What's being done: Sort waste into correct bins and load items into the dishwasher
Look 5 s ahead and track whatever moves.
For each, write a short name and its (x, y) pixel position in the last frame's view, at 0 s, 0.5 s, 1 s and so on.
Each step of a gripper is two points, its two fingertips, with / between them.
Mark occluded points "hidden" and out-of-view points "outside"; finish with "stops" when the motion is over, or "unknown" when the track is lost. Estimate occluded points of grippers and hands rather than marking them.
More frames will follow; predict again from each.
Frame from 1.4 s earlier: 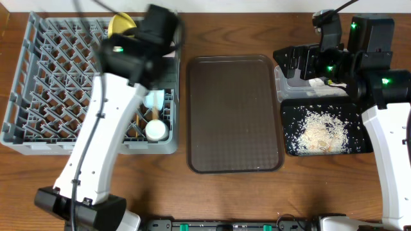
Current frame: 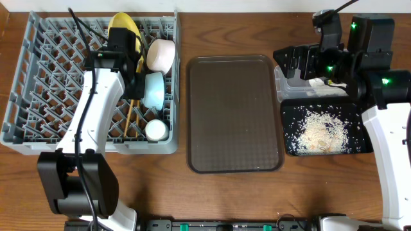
robot's left gripper: (121, 90)/(134, 91) (122, 77)/(141, 78) (110, 70)/(146, 68) (110, 70)/(148, 68) (110, 70)/(149, 68) (110, 70)/(149, 68) (111, 70)/(149, 68) (111, 70)/(149, 68) (111, 70)/(149, 68) (111, 70)/(149, 68) (107, 79)/(146, 77)
robot's right gripper: (275, 54)/(305, 50) (275, 54)/(305, 50) (275, 54)/(305, 50) (275, 54)/(305, 50) (281, 56)/(313, 53) (293, 70)/(331, 62) (288, 120)/(323, 111) (287, 137)/(321, 130) (290, 136)/(325, 128) stops

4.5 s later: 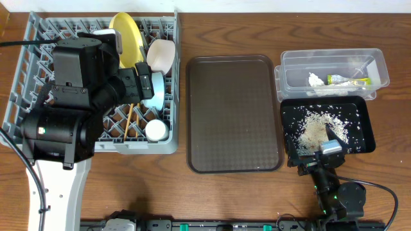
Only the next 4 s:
robot's left gripper: (111, 70)/(149, 68) (107, 79)/(146, 77) (76, 83)/(118, 77) (86, 120)/(121, 114) (97, 132)/(131, 126) (101, 134)/(134, 129) stops

